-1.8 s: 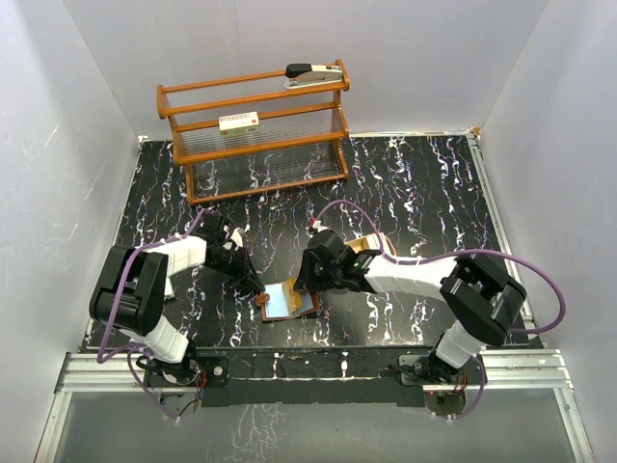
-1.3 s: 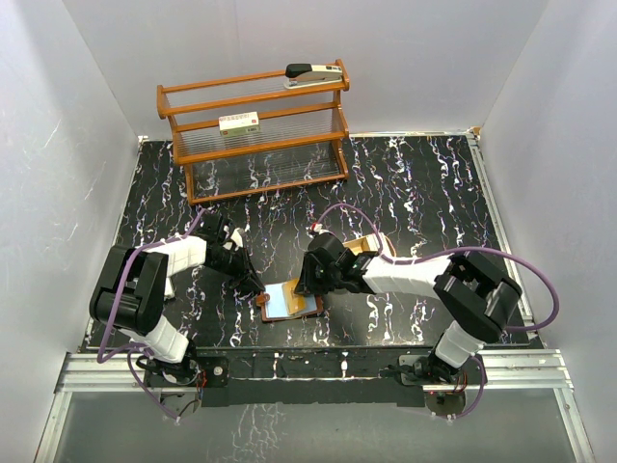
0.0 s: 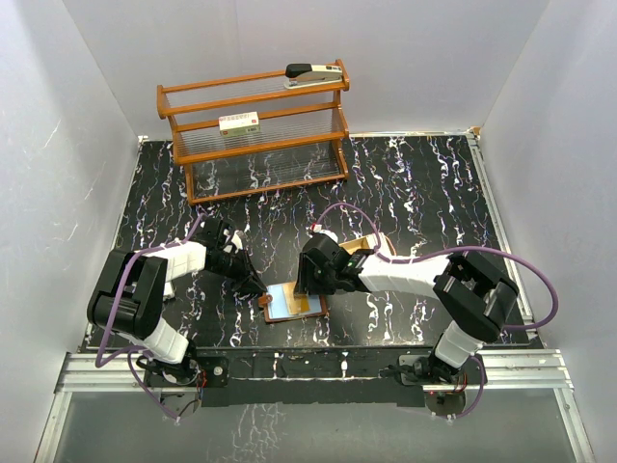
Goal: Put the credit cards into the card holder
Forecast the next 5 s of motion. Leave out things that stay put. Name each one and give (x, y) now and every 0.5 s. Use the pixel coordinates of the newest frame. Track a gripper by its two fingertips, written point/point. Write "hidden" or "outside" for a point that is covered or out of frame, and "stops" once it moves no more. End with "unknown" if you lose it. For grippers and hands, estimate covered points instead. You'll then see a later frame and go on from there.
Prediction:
orange credit card: (296, 298) (292, 299) (285, 300) stops
robot's right gripper: (296, 291)/(309, 291) (290, 294)/(303, 295) (282, 296)/(295, 296) (279, 297)/(291, 297) (281, 291)/(294, 290) (320, 251)/(337, 248) (360, 246)/(383, 241) (370, 246)/(392, 240) (368, 245)/(390, 238) (374, 244)/(385, 241) (378, 243)/(382, 241)

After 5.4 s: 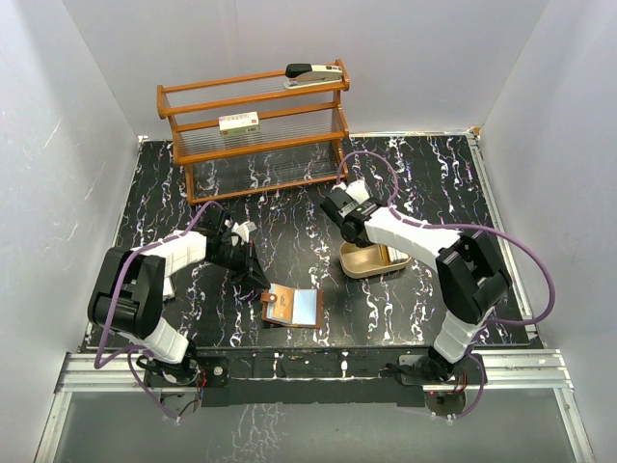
orange credit card: (385, 255) (385, 255) (325, 257) (291, 268) (285, 261) (284, 265) (281, 276) (279, 288) (280, 297) (282, 301) (284, 301)
robot's left gripper: (269, 287)/(270, 286) (264, 285)/(270, 282) (255, 266)/(268, 260) (273, 262)/(282, 254) (279, 245)/(281, 243) (278, 248)/(279, 248) (274, 262)/(275, 261) (274, 276)/(275, 275) (277, 282)/(278, 281) (280, 290)/(281, 289) (281, 291)/(282, 291)
robot's right gripper: (378, 238)/(380, 237) (368, 236)/(370, 235) (328, 245)/(330, 244) (296, 256)/(297, 257) (292, 250)/(293, 250) (296, 253)/(302, 254) (307, 272)/(312, 273) (300, 283)/(304, 283) (308, 290)/(312, 290) stops

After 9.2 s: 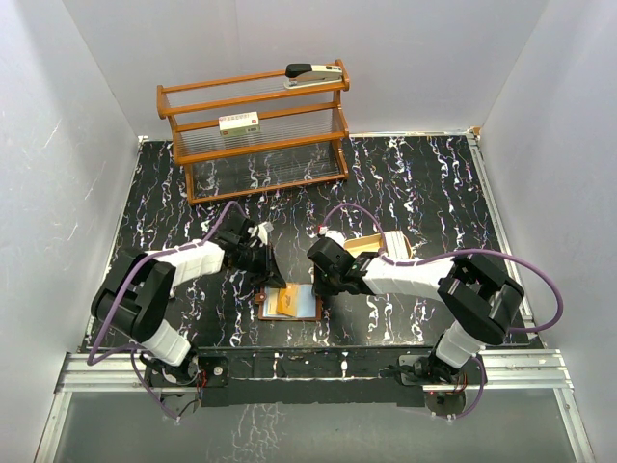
orange credit card: (287, 299) (287, 299) (287, 300) (288, 301) (289, 302) (289, 302) (289, 302) (294, 302) (294, 302) (297, 302) (302, 303)
robot's left gripper: (284, 286)/(286, 286) (284, 287)/(285, 287) (280, 284)/(281, 284) (282, 290)/(283, 290) (283, 290)/(285, 289) (273, 292)/(284, 286) (276, 296)/(288, 288) (284, 297)/(295, 289) (284, 300)/(296, 292) (285, 303)/(297, 294) (295, 306)/(306, 298)
robot's right gripper: (313, 290)/(316, 290) (314, 290)/(316, 290) (314, 291)/(317, 291) (314, 291)/(317, 291) (315, 292)/(319, 292) (313, 294)/(318, 294) (319, 302)/(322, 302) stops

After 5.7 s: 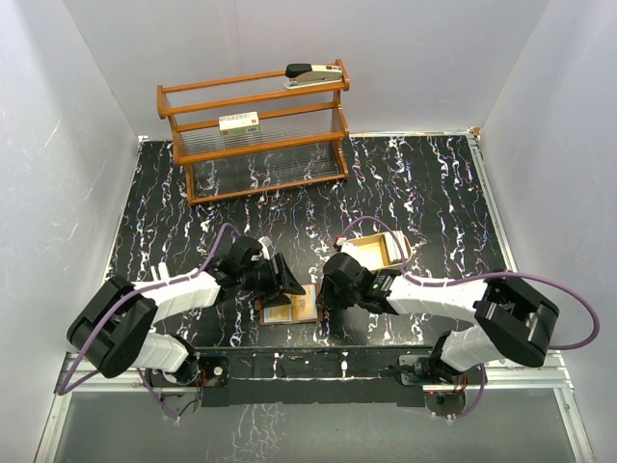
robot's left gripper: (290, 300)/(304, 292) (294, 300)/(308, 291) (292, 297)/(307, 288) (268, 278)/(284, 267) (264, 287)/(279, 275) (264, 291)/(279, 279) stops
robot's right gripper: (317, 300)/(321, 301) (314, 302)/(317, 303) (316, 301)/(320, 301) (298, 292)/(303, 292) (284, 294)/(289, 294) (288, 298)/(291, 298) stops

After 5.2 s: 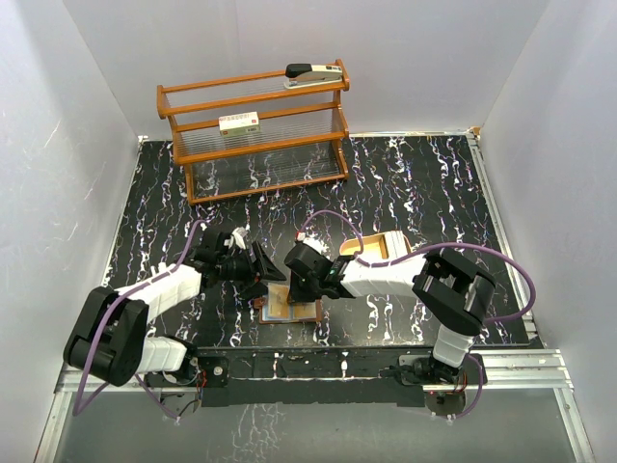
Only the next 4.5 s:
brown card holder: (290, 304) (293, 304) (294, 304) (294, 304) (294, 304) (294, 304) (294, 304) (294, 304) (299, 303) (304, 302)
orange credit card: (279, 302) (284, 299) (295, 299) (306, 303) (307, 303) (307, 303) (307, 303) (307, 303) (311, 302) (316, 300)
robot's left gripper: (271, 290)/(285, 278) (278, 289)/(289, 275) (287, 292)/(298, 278) (296, 299)/(309, 286) (281, 285)/(300, 277) (260, 292)/(281, 285) (253, 300)/(275, 293) (252, 305)/(274, 298) (262, 307)/(280, 299) (269, 310)/(285, 301)
robot's right gripper: (288, 299)/(291, 299) (292, 297)/(296, 297) (304, 285)/(309, 285) (342, 255)/(350, 255) (375, 241)/(389, 242) (385, 245)/(400, 244) (393, 243)/(401, 242) (395, 242)/(400, 241) (392, 236)/(395, 236) (383, 234)/(385, 234)

